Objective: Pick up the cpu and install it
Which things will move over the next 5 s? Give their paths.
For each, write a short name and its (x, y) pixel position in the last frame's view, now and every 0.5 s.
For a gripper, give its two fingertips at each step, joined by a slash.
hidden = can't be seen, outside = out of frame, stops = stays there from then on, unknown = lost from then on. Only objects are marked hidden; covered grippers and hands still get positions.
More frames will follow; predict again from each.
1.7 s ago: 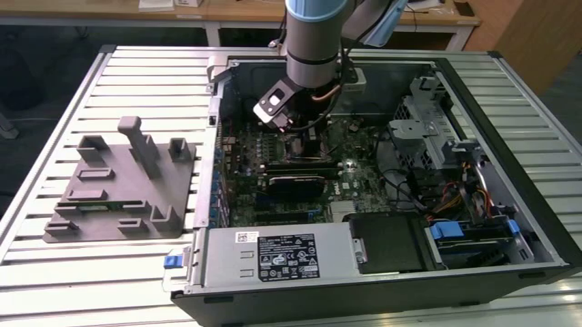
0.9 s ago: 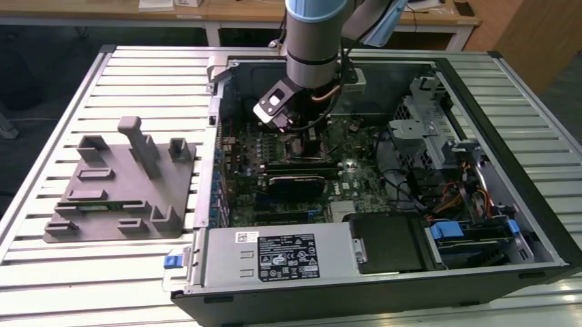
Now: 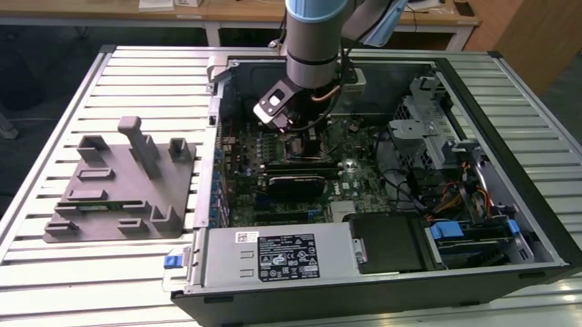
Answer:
gripper: (306, 161)/(303, 142) (306, 159)/(303, 140) (306, 159)/(303, 140) (306, 158)/(303, 141) (305, 155)/(304, 145) (305, 151)/(304, 149) (305, 150)/(305, 149) (305, 150)/(305, 150) (305, 148)/(305, 147) (306, 142)/(306, 142) (307, 136)/(307, 135)

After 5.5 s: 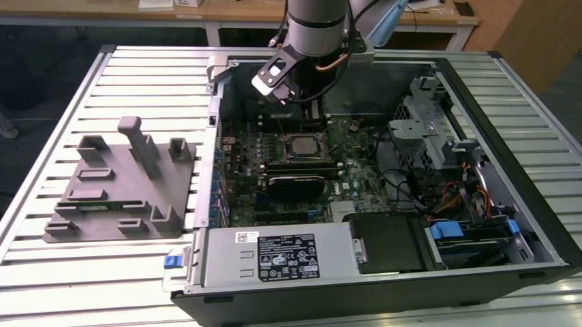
gripper: (307, 134)/(307, 134) (307, 134)/(307, 134) (307, 134)/(307, 134) (307, 134)/(307, 134) (307, 132)/(307, 132) (308, 130)/(308, 130) (308, 130)/(308, 130) (312, 130)/(312, 130) (318, 130)/(318, 130) (325, 130)/(325, 129) (333, 130)/(333, 129)

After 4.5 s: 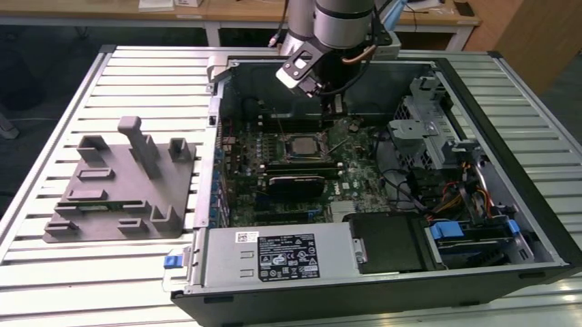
gripper: (325, 130)/(325, 129) (333, 130)/(333, 129) (341, 129)/(341, 129) (349, 129)/(349, 129) (355, 129)/(355, 129) (355, 131)/(355, 131) (354, 134)/(354, 134) (354, 136)/(354, 136) (354, 137)/(354, 136) (352, 137)/(352, 136) (347, 137)/(347, 136)

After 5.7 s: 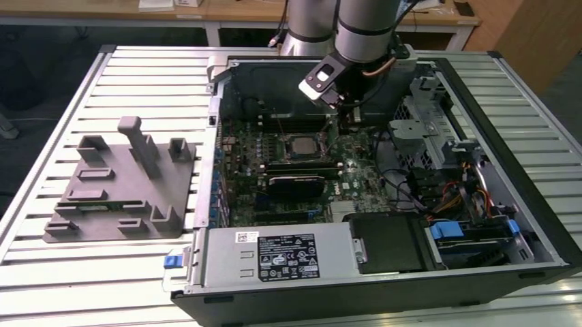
metal CPU socket cover: (329, 134) (323, 133) (316, 134) (306, 143) stops
gripper: (340, 137)/(340, 137) (334, 137)/(334, 137) (327, 137)/(327, 137) (318, 137)/(318, 137) (311, 137)/(311, 137) stops

